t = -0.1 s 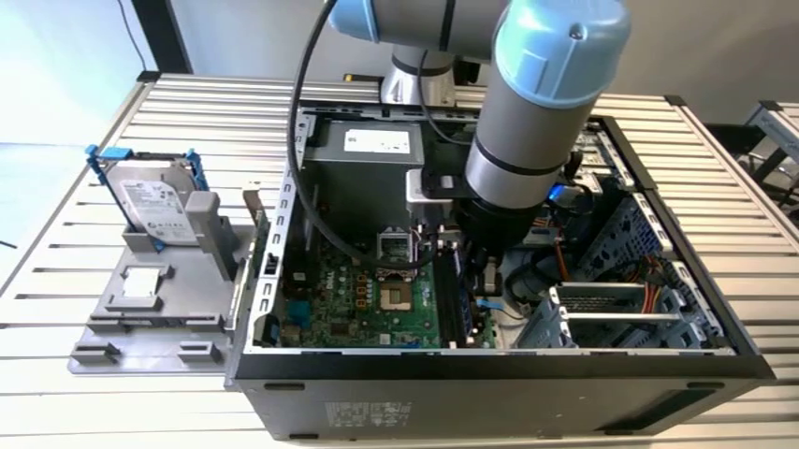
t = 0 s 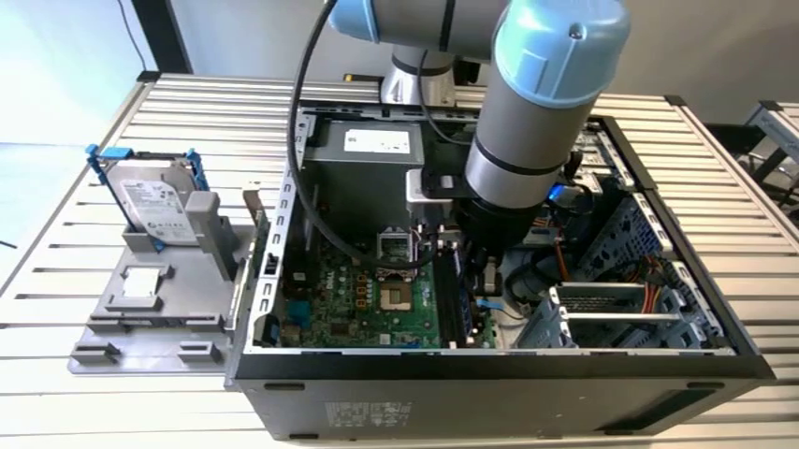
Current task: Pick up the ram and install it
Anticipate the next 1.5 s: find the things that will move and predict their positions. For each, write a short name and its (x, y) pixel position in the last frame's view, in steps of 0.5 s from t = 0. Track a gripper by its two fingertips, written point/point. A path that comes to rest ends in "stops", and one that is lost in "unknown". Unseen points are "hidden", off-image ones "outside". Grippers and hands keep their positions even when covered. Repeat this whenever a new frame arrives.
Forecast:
gripper: (465, 287)/(465, 287) (467, 281)/(467, 281) (471, 271)/(471, 271) (474, 262)/(474, 262)

